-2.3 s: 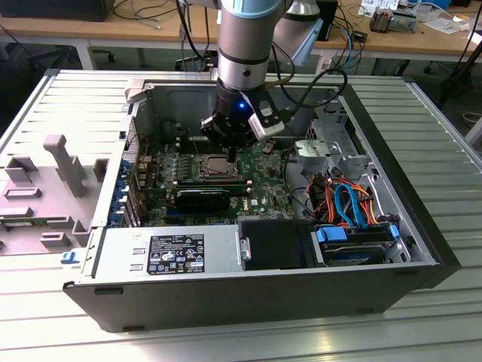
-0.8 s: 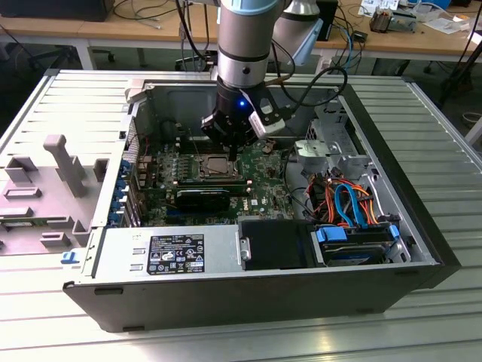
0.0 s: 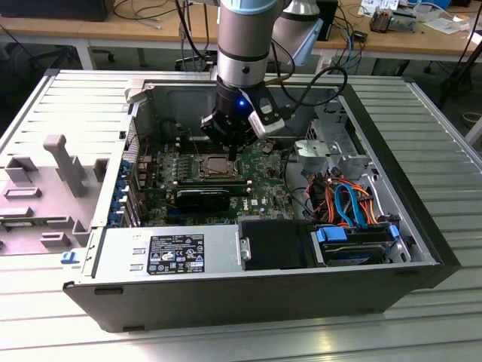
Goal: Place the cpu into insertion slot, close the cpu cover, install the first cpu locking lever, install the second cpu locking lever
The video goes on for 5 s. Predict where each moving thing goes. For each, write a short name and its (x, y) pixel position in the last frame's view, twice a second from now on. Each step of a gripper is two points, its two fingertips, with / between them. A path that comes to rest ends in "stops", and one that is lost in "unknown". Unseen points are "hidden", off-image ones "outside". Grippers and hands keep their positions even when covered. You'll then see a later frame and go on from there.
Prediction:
gripper: (232, 158)/(232, 158) (232, 157)/(231, 157) (231, 156)/(231, 156) (231, 155)/(231, 155) (230, 155)/(229, 155) (227, 155)/(227, 155) (225, 155)/(225, 155) (224, 155)/(223, 155) (224, 155)/(223, 155) (224, 155)/(223, 155) (218, 154)/(218, 154)

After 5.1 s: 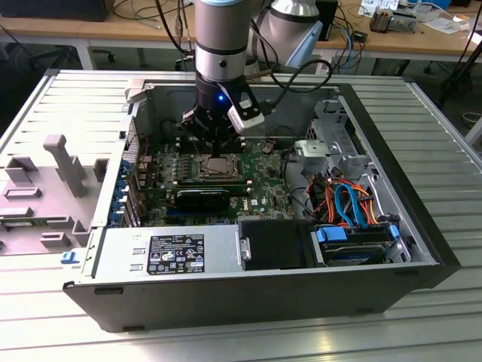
gripper: (216, 154)/(216, 154) (210, 154)/(210, 154) (206, 154)/(206, 154) (203, 154)/(203, 154) (200, 154)/(199, 154) (197, 154)/(197, 154) (195, 154)/(195, 154) (192, 154)/(192, 154) (190, 154)/(189, 154) (187, 154)/(186, 154) (183, 154)/(183, 154)

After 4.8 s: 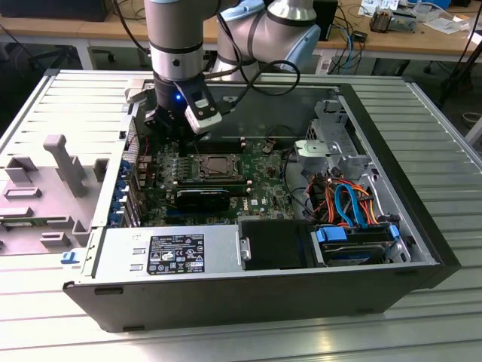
thin metal CPU locking lever: (194, 143) (194, 143) (194, 143) (194, 143) (194, 143) (194, 143) (195, 143) (197, 143) (202, 144) (207, 145) (211, 147)
gripper: (184, 154)/(184, 154) (180, 153)/(180, 153) (178, 152)/(177, 152) (178, 148)/(178, 148) (178, 142)/(178, 142) (179, 139)/(179, 139) (186, 137)/(185, 137) (191, 136)/(190, 136) (195, 136)/(195, 136) stops

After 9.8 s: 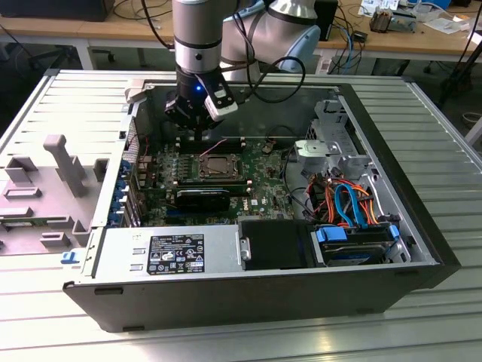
thin metal CPU locking lever: (213, 147) (213, 147) (213, 147) (213, 147) (213, 147) (214, 148) (215, 149) (216, 152) (216, 154) stops
gripper: (199, 141)/(198, 141) (199, 143)/(199, 143) (201, 145)/(201, 145) (202, 147)/(202, 147) (203, 148)/(203, 148) (204, 149)/(204, 149) (205, 150)/(205, 150) (208, 151)/(207, 151) (211, 152)/(211, 152) (215, 153)/(214, 153) (218, 153)/(217, 153)

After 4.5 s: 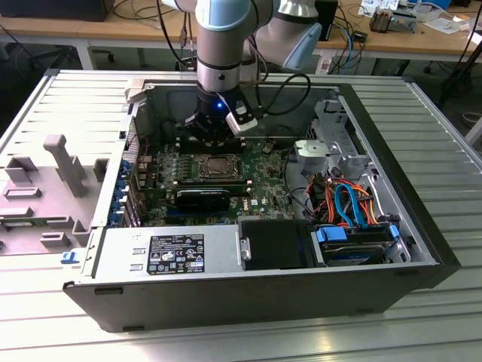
gripper: (215, 153)/(214, 153) (218, 153)/(217, 153) (218, 151)/(217, 151) (218, 148)/(218, 148) (218, 150)/(218, 150) (220, 160)/(219, 160) (225, 161)/(225, 161) (225, 156)/(225, 156) (225, 155)/(225, 155) (226, 156)/(226, 156) (232, 160)/(232, 160)

